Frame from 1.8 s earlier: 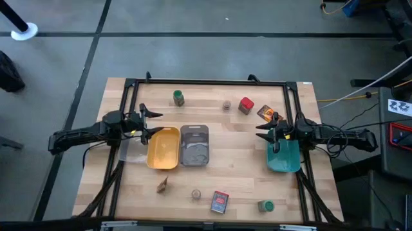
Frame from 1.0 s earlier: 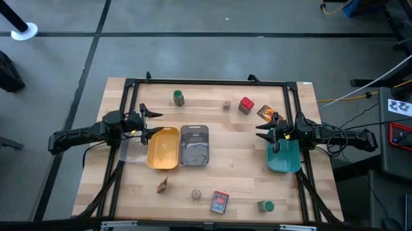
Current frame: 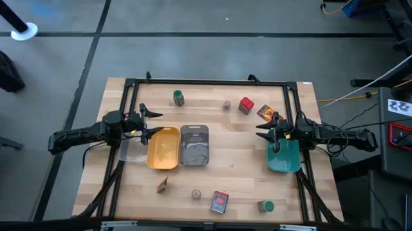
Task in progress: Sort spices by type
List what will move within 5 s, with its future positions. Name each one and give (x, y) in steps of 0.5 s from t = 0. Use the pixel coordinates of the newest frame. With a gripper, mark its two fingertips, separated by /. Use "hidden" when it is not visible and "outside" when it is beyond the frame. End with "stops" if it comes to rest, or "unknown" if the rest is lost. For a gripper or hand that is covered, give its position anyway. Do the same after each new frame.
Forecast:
robot's right gripper: (255, 134)/(256, 127) (256, 131)/(256, 125) (257, 123)/(258, 117) (258, 120)/(261, 111) (255, 113)/(261, 105) (252, 103)/(261, 96) (248, 102)/(256, 96) (246, 107)/(254, 100) (245, 109)/(253, 102) (244, 108)/(250, 103) (242, 110)/(247, 104)

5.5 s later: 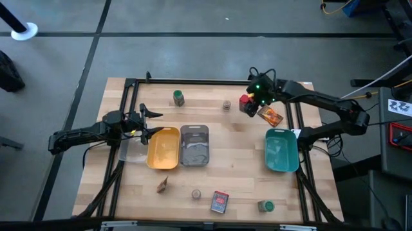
red-lidded spice container: (246, 104) (253, 114) (259, 124) (267, 136) (271, 144) hidden hidden hidden hidden hidden hidden
robot's right gripper: (246, 105)/(252, 99) (255, 113)/(261, 107) (261, 129)/(267, 123) (273, 143)/(279, 136) (279, 143)/(286, 136) (275, 145)/(282, 138) (278, 146)/(284, 138) (278, 146)/(284, 139) (278, 149)/(286, 139) (283, 147)/(291, 137) (259, 155)/(267, 145)

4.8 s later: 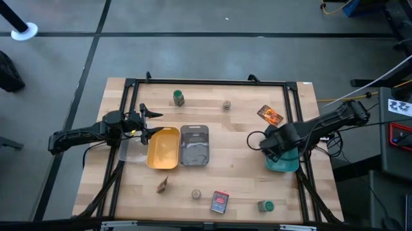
robot's right gripper: (275, 149)/(284, 139) (241, 163)/(247, 153) (234, 171)/(239, 160) (241, 194)/(247, 184) (252, 201)/(262, 193) (261, 207)/(275, 204) (260, 207)/(274, 205) (260, 207)/(274, 205) (261, 206)/(271, 204) (249, 194)/(257, 193) (229, 175)/(237, 172)

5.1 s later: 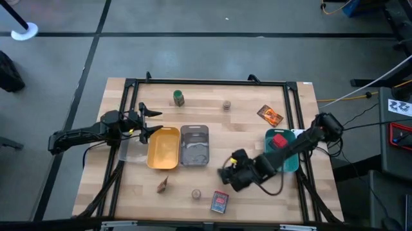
green-capped spice jar: hidden (217, 170) (205, 147) (203, 135) (200, 138) (201, 140) (202, 141) (203, 144) stops
robot's left gripper: (162, 115)/(163, 126) (162, 115)/(163, 126) (162, 115)/(163, 126) (162, 115)/(163, 126) (162, 115)/(163, 126) (162, 115)/(163, 126) (162, 115)/(163, 127) (162, 115)/(163, 127) (162, 115)/(163, 127) (159, 107)/(162, 118) (162, 96)/(168, 106)
robot's right gripper: (226, 172)/(234, 169) (219, 166)/(226, 162) (208, 144)/(216, 139) (203, 133)/(210, 129) (202, 133)/(209, 129) (202, 136)/(209, 132) (198, 136)/(205, 131) (196, 136)/(203, 131) (194, 135)/(203, 130) (195, 134)/(203, 128) (210, 116)/(217, 109)

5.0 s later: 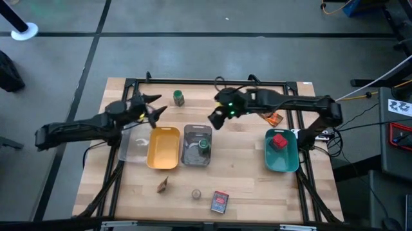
green-capped spice jar: (178, 98) (178, 98) (178, 98) (180, 98) (185, 104) (188, 129) (190, 139) (193, 142) stops
robot's left gripper: (162, 96)/(168, 106) (175, 91)/(182, 99) (176, 92)/(183, 99) (177, 93)/(181, 98) (185, 97)/(188, 103) (188, 126)/(188, 133) (190, 134)/(190, 142) (195, 137)/(194, 145) (193, 136)/(193, 146) (192, 134)/(192, 144) (189, 131)/(189, 141)
robot's right gripper: (210, 116)/(217, 109) (230, 109)/(238, 101) (235, 110)/(244, 102) (239, 110)/(247, 102) (242, 110)/(251, 101) (238, 113)/(246, 104) (230, 117)/(237, 107) (224, 112)/(231, 103) (223, 111)/(229, 103) (225, 106)/(231, 98) (225, 107)/(230, 101)

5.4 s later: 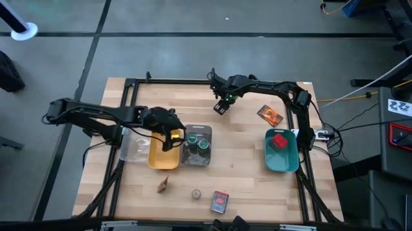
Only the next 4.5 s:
small clear spice shaker: hidden hidden hidden hidden hidden hidden (200, 108) (187, 107) (179, 113) (176, 116)
robot's left gripper: (186, 129)/(185, 140) (182, 124)/(181, 135) (180, 125)/(180, 136) (181, 125)/(180, 136) (181, 125)/(180, 136) (181, 124)/(180, 135) (180, 114)/(181, 125) (177, 103)/(179, 113) (175, 108)/(177, 118) (177, 113)/(178, 122)
robot's right gripper: (224, 106)/(228, 102) (220, 106)/(224, 102) (219, 107)/(225, 100) (219, 106)/(225, 99) (221, 110)/(226, 103) (214, 112)/(218, 108) (198, 109)/(200, 105) (185, 110)/(186, 105) (178, 118)/(178, 112) (176, 120)/(176, 114)

